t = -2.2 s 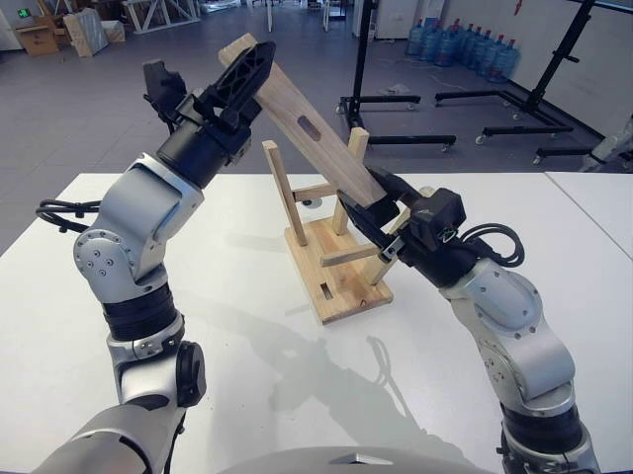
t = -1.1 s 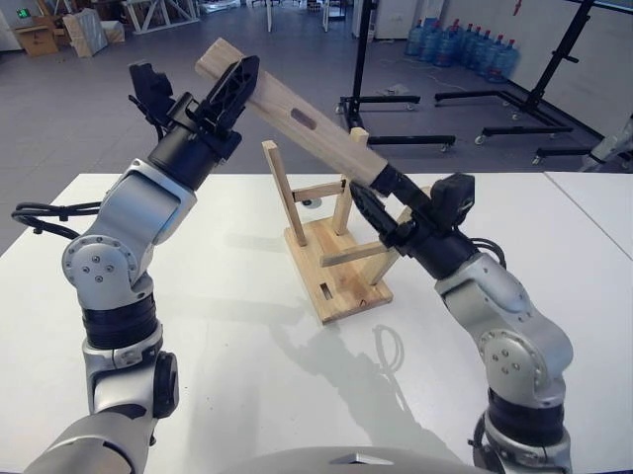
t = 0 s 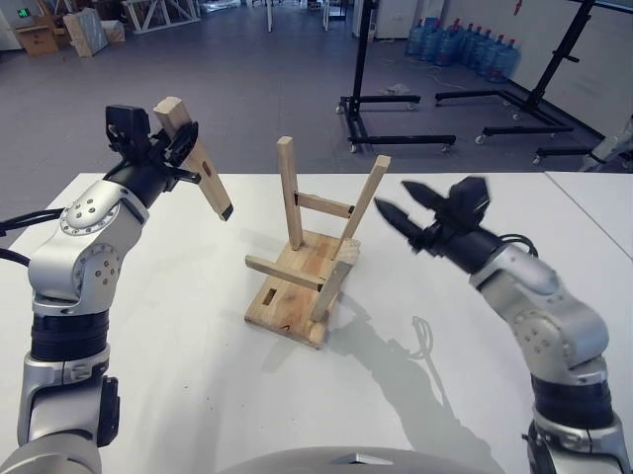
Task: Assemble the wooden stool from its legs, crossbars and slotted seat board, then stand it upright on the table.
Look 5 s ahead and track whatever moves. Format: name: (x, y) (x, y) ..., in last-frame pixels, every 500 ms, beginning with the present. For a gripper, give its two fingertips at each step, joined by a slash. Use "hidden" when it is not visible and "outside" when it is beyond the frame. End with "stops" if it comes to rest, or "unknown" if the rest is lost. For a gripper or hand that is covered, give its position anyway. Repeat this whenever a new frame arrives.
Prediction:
wooden leg with slot: (196, 160) (189, 179) (206, 188) (231, 210) (243, 224) (246, 227) (253, 229) stops
wooden stool assembly: (311, 251) (310, 251) (310, 251) (319, 244) (323, 241) (323, 241) (323, 241) (319, 241) (316, 233) stops
left gripper: (196, 122)/(168, 126) (190, 142)/(163, 147) (209, 152)/(183, 157) (226, 172)/(204, 176) (235, 187)/(215, 187) (242, 189)/(223, 188) (255, 197)/(234, 193) (256, 200)/(232, 199) (260, 197)/(235, 196) (266, 215)/(237, 207) (273, 174)/(242, 166)
right gripper: (374, 199)/(402, 182) (345, 229)/(357, 202) (330, 260)/(346, 234) (329, 259)/(348, 236) (329, 255)/(350, 233) (327, 254)/(349, 233) (324, 254)/(346, 234) (319, 253)/(342, 233) (322, 230)/(347, 214) (321, 218)/(349, 193) (333, 192)/(366, 170)

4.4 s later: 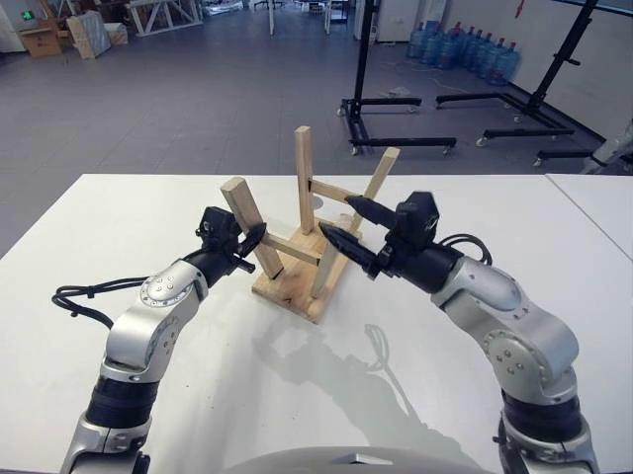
wooden leg with slot: (253, 228) (253, 228) (253, 228) (253, 228) (258, 232) (259, 235) (247, 230) (234, 225) (234, 214) (261, 207) (277, 214)
wooden stool assembly: (314, 234) (314, 234) (314, 234) (314, 234) (320, 240) (325, 250) (311, 254) (297, 259) (265, 266) (290, 259) (327, 258)
left gripper: (265, 223)/(235, 215) (271, 182)/(241, 174) (278, 141)/(247, 133) (251, 57)/(211, 53) (262, 60)/(220, 55) (286, 152)/(250, 142) (223, 156)/(185, 151) (161, 159)/(121, 160) (155, 260)/(130, 241) (245, 297)/(220, 269) (269, 305)/(257, 276)
right gripper: (318, 223)/(345, 198) (331, 197)/(363, 175) (343, 171)/(380, 152) (346, 71)/(393, 63) (318, 75)/(365, 64) (291, 202)/(322, 172) (328, 234)/(345, 203) (364, 267)/(368, 234) (377, 287)/(399, 264) (357, 322)/(375, 295) (374, 312)/(390, 286)

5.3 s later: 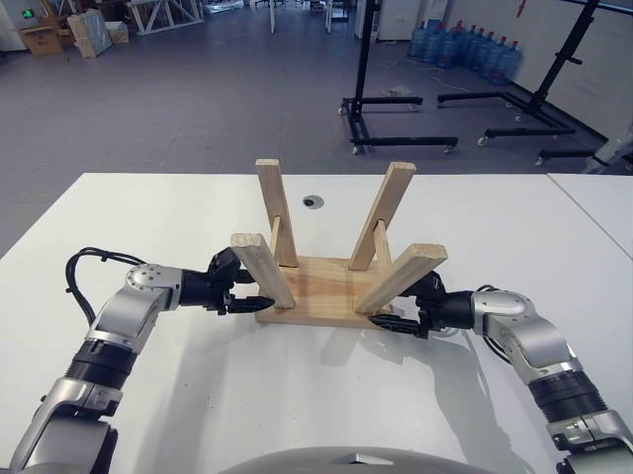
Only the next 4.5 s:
wooden leg with slot: (277, 214) (279, 217) (280, 220) (281, 224) (281, 228) (278, 228) (279, 228) (279, 227) (275, 215) (287, 233)
wooden stool assembly: (327, 258) (329, 258) (328, 255) (327, 253) (325, 255) (319, 254) (321, 253) (324, 241) (329, 180) (338, 200)
left gripper: (275, 301)/(263, 276) (279, 296)/(270, 278) (282, 273)/(275, 268) (248, 249)/(232, 243) (235, 269)/(214, 247) (268, 302)/(254, 275) (268, 298)/(258, 276) (268, 269)/(261, 257) (265, 138)/(259, 154) (249, 121)/(240, 160)
right gripper: (368, 317)/(387, 290) (367, 310)/(382, 292) (368, 282)/(377, 280) (390, 277)/(401, 274) (397, 306)/(409, 287) (373, 319)/(385, 293) (368, 311)/(383, 287) (374, 279)/(386, 268) (404, 152)/(407, 169) (436, 155)/(442, 188)

